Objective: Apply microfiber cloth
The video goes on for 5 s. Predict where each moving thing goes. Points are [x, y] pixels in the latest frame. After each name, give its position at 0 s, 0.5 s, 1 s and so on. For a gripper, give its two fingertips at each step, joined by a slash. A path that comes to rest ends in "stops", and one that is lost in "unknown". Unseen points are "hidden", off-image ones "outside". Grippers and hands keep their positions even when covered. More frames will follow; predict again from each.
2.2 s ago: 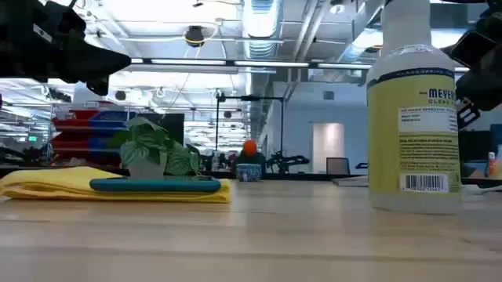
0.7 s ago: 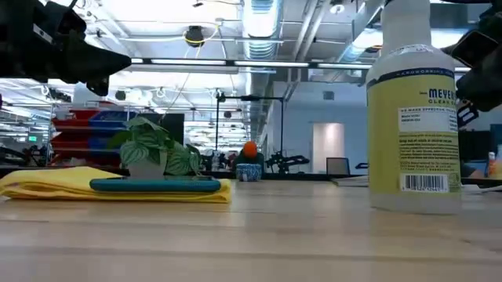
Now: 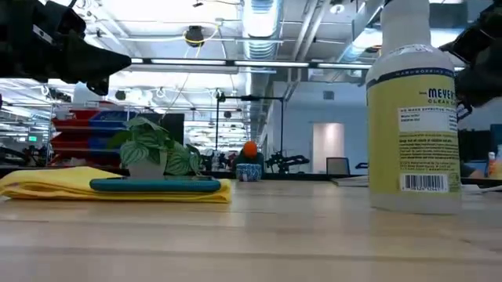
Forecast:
spray bottle with yellow label: [413, 102] [413, 102] [413, 102] [413, 102] [413, 102] [413, 102] [413, 102] [413, 102] [417, 101] [383, 33] [407, 37]
right gripper: [416, 81]/[419, 88] outside outside outside outside outside outside [420, 2]/[408, 13] [409, 0]/[384, 5] outside outside

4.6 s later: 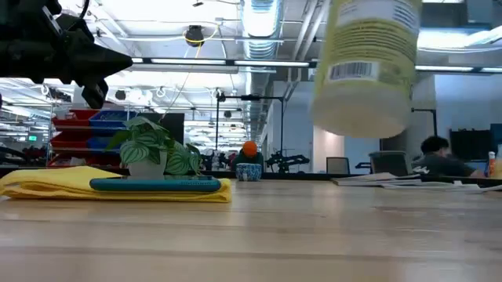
spray bottle with yellow label: [374, 16] [415, 42] [457, 69] [459, 70] stops
tablet with teal back: [155, 183] [155, 183] [155, 183] [155, 183] [155, 183] [155, 183] [155, 183] [155, 183] [155, 183] [156, 183] [219, 183]
yellow microfiber cloth: [113, 186] [113, 186] [113, 186] [113, 186] [113, 186] [113, 186] [113, 186] [113, 186] [113, 186] [114, 186] [187, 186]
left gripper: [132, 59]/[130, 64] [134, 60]/[133, 65] [136, 60]/[135, 66] [137, 61]/[135, 66] [137, 61]/[136, 66] [130, 81]/[127, 86] [117, 114]/[111, 117] [98, 143]/[90, 144] [88, 164]/[80, 164] [99, 170]/[90, 170] [124, 162]/[116, 164]
right gripper: outside outside outside outside outside outside [220, 93]/[230, 110] [221, 113]/[232, 128] [216, 167]/[227, 177] [219, 181]/[224, 186] [259, 180]/[263, 183]

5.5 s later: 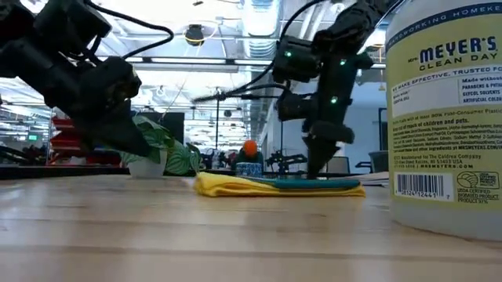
tablet with teal back: [298, 183] [297, 183] [295, 183] [292, 174] [287, 160] [282, 146] [273, 130] [266, 110] [267, 93] [265, 88] [264, 95]
yellow microfiber cloth: [278, 186] [273, 186] [268, 186] [263, 186] [258, 186] [253, 186] [250, 186] stops
left gripper: [151, 151]/[146, 155] [173, 154]/[168, 158] [195, 157]/[190, 160] [204, 159]/[199, 162] [203, 159]/[199, 162] [202, 160]/[198, 163] [201, 152]/[197, 156] [201, 130]/[197, 134] [222, 95]/[218, 106] [245, 85]/[242, 101] [249, 94]/[246, 98]
right gripper: [309, 179]/[312, 181] [301, 178]/[306, 182] [293, 177]/[299, 184] [287, 166]/[293, 173] [281, 148]/[287, 154] [275, 130]/[281, 135] [267, 113]/[273, 117] [264, 92]/[269, 97] [266, 79]/[270, 84] [263, 76]/[267, 81] [272, 81]/[278, 83]

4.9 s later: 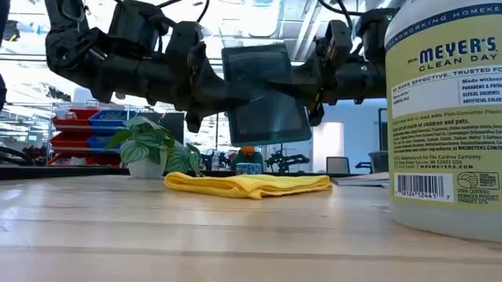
spray bottle with yellow label: [463, 70] [463, 70] [462, 70] [457, 70] [452, 69] [449, 69] [426, 75] [378, 88] [363, 91] [357, 93] [351, 95]
tablet with teal back: [266, 96] [256, 90] [247, 88] stops
left gripper: [251, 95]/[248, 99] [242, 90]/[239, 94] [234, 89]/[231, 92] stops
right gripper: [265, 81]/[270, 86] [299, 77]/[309, 72] [343, 66]/[359, 56] outside outside outside outside outside [337, 0]/[325, 18] [318, 1]/[307, 37] [321, 0]/[301, 37]

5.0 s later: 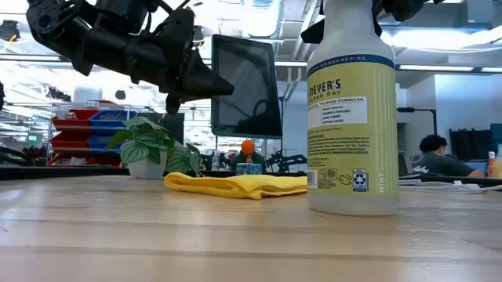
spray bottle with yellow label: [351, 95] [342, 99] [338, 101] [338, 101] [339, 101] [338, 101] [338, 101] [338, 101] [339, 101] [360, 102] [394, 103]
tablet with teal back: [246, 88] [249, 77] [278, 61] [286, 61] [285, 66] [283, 63] [282, 47] [282, 49] [278, 48] [272, 47] [269, 51]
left gripper: [234, 89]/[231, 92] [237, 79]/[234, 82] [268, 64]/[265, 67] [278, 65]/[275, 68] [277, 69]/[274, 72] [274, 65]/[270, 68] [272, 51]/[269, 54] [271, 53]/[268, 56] [268, 51]/[265, 54] [262, 49]/[259, 52] [259, 52]/[256, 55]
right gripper: [321, 0]/[301, 37] [309, 4]/[298, 35] [310, 4]/[298, 31] [315, 0]/[295, 25] [309, 0]/[294, 28] [302, 0]/[291, 29] [304, 0]/[288, 25] [305, 0]/[290, 25] [307, 0]/[296, 25] [325, 1]/[315, 30] [357, 12]/[342, 44]

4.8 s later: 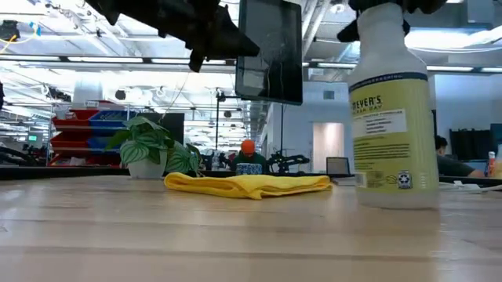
spray bottle with yellow label: [390, 103] [400, 104] [383, 104] [363, 97] [346, 93] [331, 93] [321, 102] [318, 101] [372, 102] [434, 111] [437, 111]
tablet with teal back: [270, 50] [269, 53] [268, 54] [267, 54] [267, 55] [267, 55] [266, 56] [266, 56] [265, 63] stops
left gripper: [260, 51]/[256, 54] [258, 53]/[255, 56] [258, 54]/[255, 57] [258, 54]/[255, 57] [258, 55]/[255, 58] [258, 55]/[255, 58] [257, 56]/[254, 59] [257, 56]/[254, 59] [256, 64]/[253, 67] stops
right gripper: [350, 3]/[337, 37] [368, 26]/[348, 55] [371, 52]/[357, 63] [360, 46]/[353, 51] [345, 26]/[340, 36] [323, 8]/[319, 23] [305, 3]/[304, 19] [303, 2]/[302, 17] [344, 2]/[345, 17] [394, 16]/[401, 31] [395, 8]/[405, 31]

